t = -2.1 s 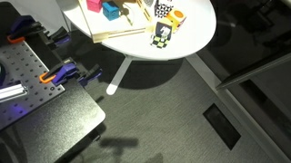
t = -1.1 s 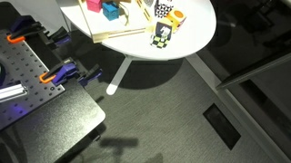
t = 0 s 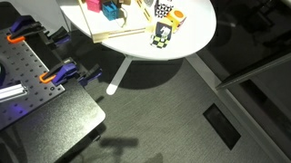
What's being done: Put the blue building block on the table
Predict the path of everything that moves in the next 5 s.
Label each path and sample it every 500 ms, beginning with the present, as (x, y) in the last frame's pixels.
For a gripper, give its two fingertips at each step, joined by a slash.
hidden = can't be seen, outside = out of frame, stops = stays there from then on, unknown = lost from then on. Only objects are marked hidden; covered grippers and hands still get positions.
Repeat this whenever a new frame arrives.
blue building block: (110, 10) (110, 10) (110, 10) (112, 7) (114, 4) (115, 4) (115, 10) (117, 24) (122, 32) (128, 36) (133, 39)
black robot gripper: (116, 6)/(104, 1) (117, 9)/(105, 3) (115, 8)/(107, 4) (117, 6)/(109, 2) (119, 4)/(111, 1) (121, 4)/(113, 0) (124, 10)/(116, 2) (126, 25)/(119, 16) (131, 34)/(125, 24) (137, 38)/(131, 28) (142, 41)/(135, 31)

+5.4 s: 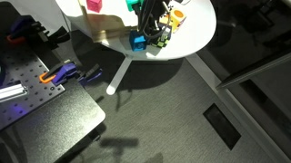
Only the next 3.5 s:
blue building block: (138, 41) (141, 44) (144, 47) stops
black robot gripper: (146, 43)/(140, 33) (149, 43)/(142, 31) (152, 44)/(144, 28) (149, 36)/(138, 21) (139, 24)/(128, 10) (130, 10)/(120, 0) outside outside

